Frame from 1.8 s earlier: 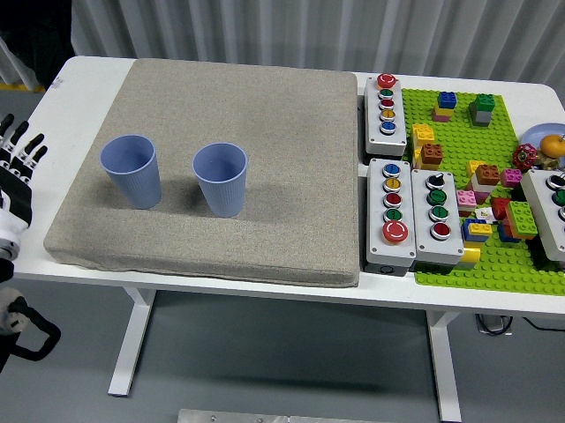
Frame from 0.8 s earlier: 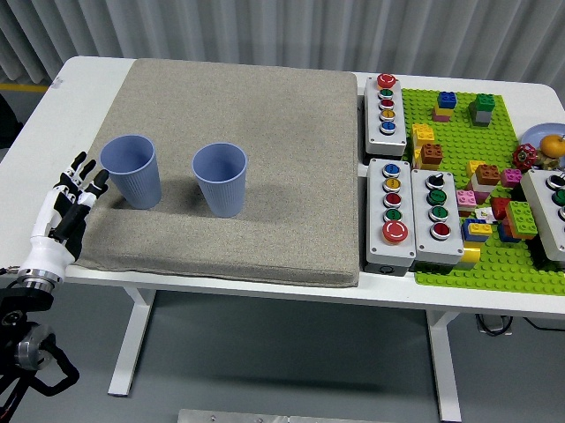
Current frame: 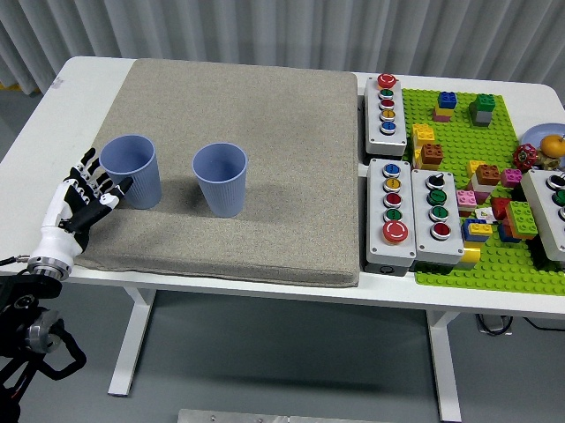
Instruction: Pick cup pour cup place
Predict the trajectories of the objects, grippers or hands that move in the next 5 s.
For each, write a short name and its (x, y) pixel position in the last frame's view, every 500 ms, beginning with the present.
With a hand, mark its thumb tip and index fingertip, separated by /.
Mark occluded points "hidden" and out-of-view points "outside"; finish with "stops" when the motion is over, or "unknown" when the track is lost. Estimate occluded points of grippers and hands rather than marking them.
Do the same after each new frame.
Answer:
five-fingered robot hand: (131, 180)/(94, 150) (136, 182)/(101, 151) (141, 185)/(105, 155) (144, 185)/(109, 158) (149, 185)/(113, 160) (157, 182)/(118, 158) (154, 180)/(115, 154) (158, 179)/(119, 153) (160, 176)/(125, 155) (162, 175)/(130, 155) (163, 173)/(132, 154)

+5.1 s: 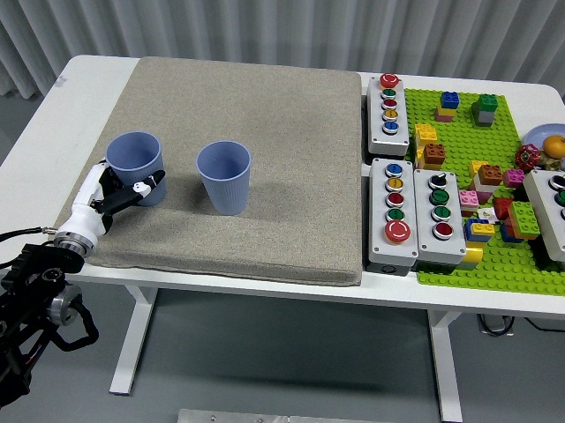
blue plastic cup: (138, 167) (138, 167) (142, 170) (144, 167) (150, 137) (160, 113) (165, 114) (171, 120) (179, 125) stops
five-fingered robot hand: (163, 173)/(132, 154) (164, 172)/(133, 153) (167, 172)/(136, 153) (169, 166)/(138, 149) (176, 149)/(142, 115) (186, 138)/(156, 85) (189, 142)/(171, 81) (193, 151)/(186, 88) (196, 155)/(198, 95) stops

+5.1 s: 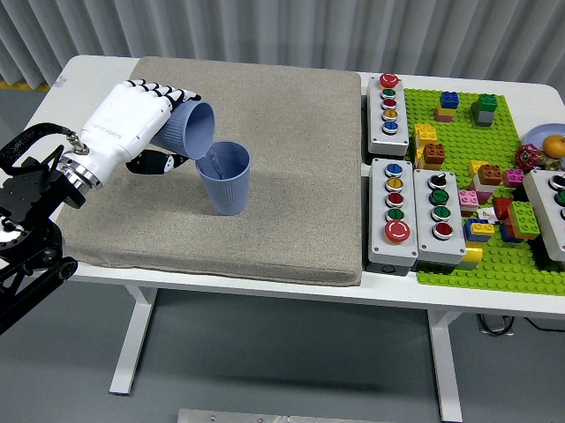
blue plastic cup: (177, 126) (176, 123) (178, 127) (180, 127) (178, 120) (159, 97) (127, 110) (112, 119) (115, 126) (119, 138) (127, 157)
five-fingered robot hand: (192, 155)/(200, 97) (190, 152)/(198, 95) (191, 156)/(202, 98) (193, 156)/(203, 98) (193, 150)/(199, 90) (185, 124)/(167, 65) (154, 116)/(119, 90) (139, 115)/(97, 105) (144, 124)/(103, 110) (147, 136)/(108, 123) (154, 155)/(117, 142)

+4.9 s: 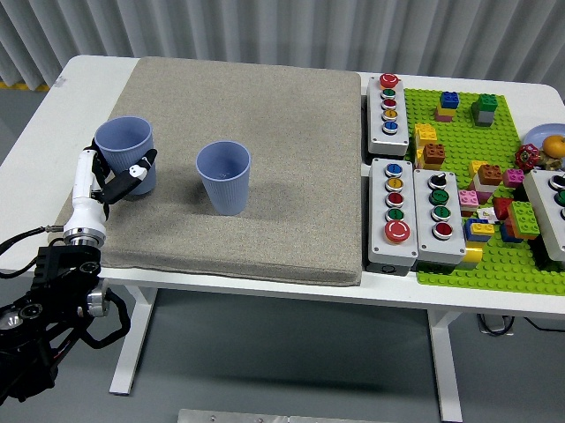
blue plastic cup: (127, 153) (129, 169) (131, 169) (136, 170) (142, 172) stops
five-fingered robot hand: (154, 152)/(117, 138) (154, 167)/(117, 156) (156, 167)/(119, 156) (162, 169)/(123, 152) (167, 172)/(124, 141) (169, 180)/(124, 140) (130, 169)/(84, 134) (0, 40)/(10, 13) outside outside outside

